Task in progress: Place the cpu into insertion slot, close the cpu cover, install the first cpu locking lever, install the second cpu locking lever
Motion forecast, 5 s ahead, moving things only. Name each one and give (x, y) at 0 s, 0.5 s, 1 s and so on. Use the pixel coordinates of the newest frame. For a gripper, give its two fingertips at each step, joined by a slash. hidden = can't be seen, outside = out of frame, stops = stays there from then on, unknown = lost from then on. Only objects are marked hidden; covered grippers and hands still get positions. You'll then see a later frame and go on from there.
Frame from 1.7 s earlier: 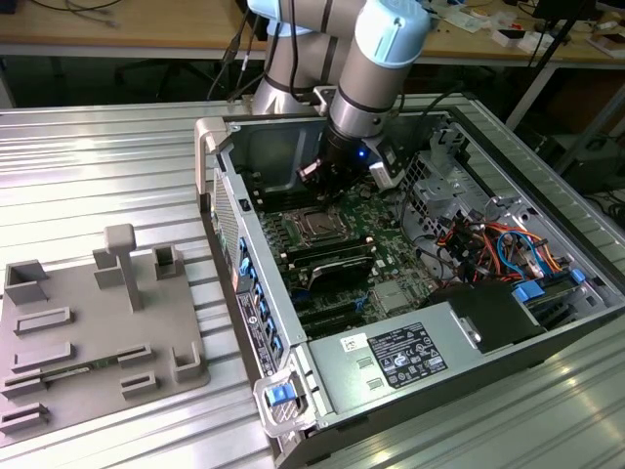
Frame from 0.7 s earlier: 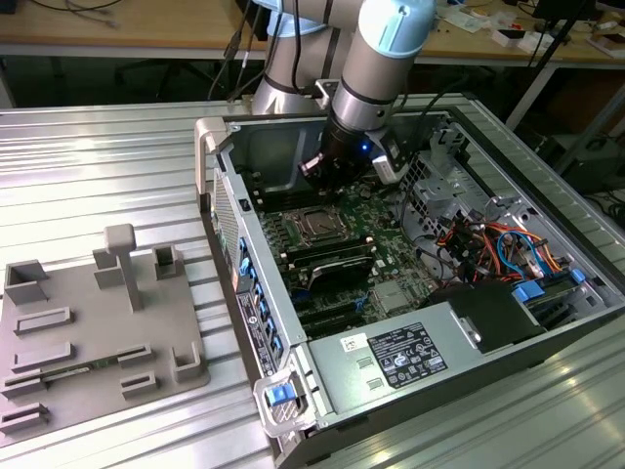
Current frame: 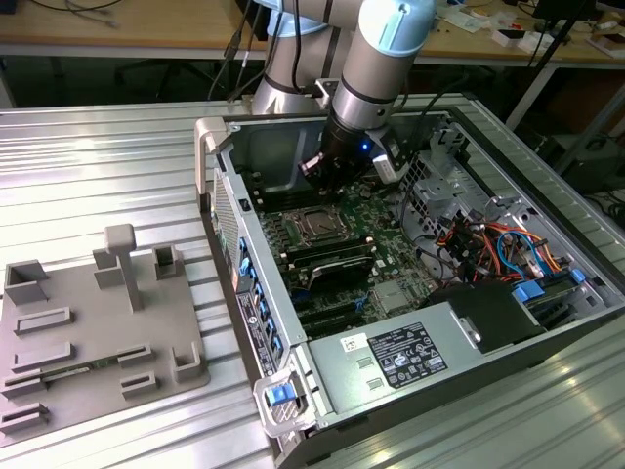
gripper: (328, 194)/(327, 194) (328, 195)/(327, 195) (329, 196)/(328, 196) (330, 199)/(330, 199) (332, 202)/(331, 202) (334, 202)/(334, 202) (335, 202)/(334, 202) (335, 200)/(335, 200) (336, 199)/(336, 199) (338, 203)/(338, 203) (340, 207)/(340, 207)

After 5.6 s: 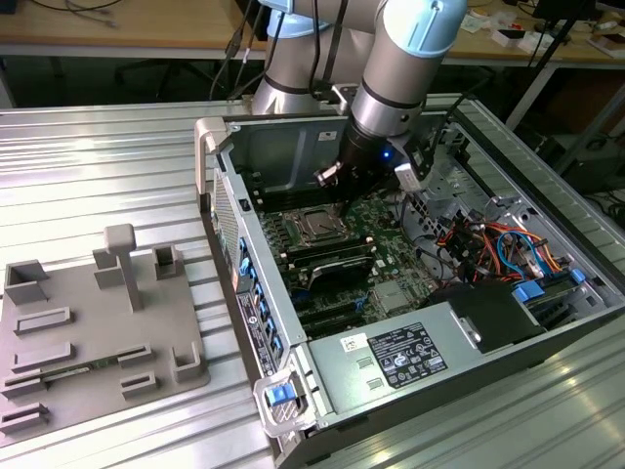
gripper: (343, 207)/(343, 207) (345, 208)/(345, 208) (347, 211)/(346, 211) (349, 215)/(349, 215) (351, 219)/(351, 219) (351, 222)/(351, 222) (344, 224)/(344, 224) (338, 227)/(338, 227) (332, 229)/(332, 229) (327, 232)/(326, 232) (325, 233)/(325, 233)

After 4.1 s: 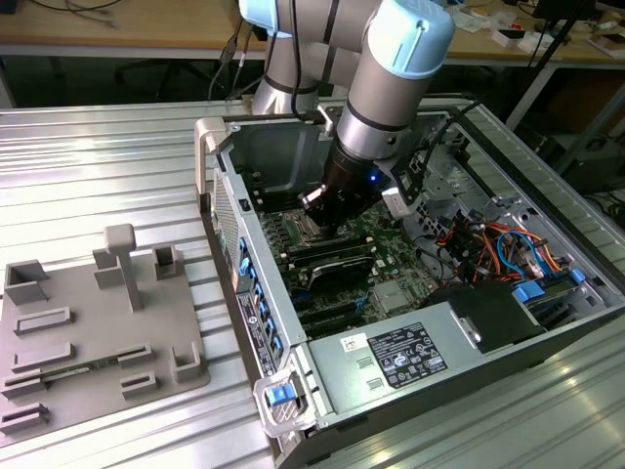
gripper: (331, 230)/(330, 230) (326, 233)/(326, 233) (325, 233)/(325, 233) (325, 233)/(325, 233) (324, 234)/(324, 234) (324, 234)/(324, 234) (323, 234)/(323, 234) (319, 235)/(319, 235) (315, 238)/(314, 238) stops

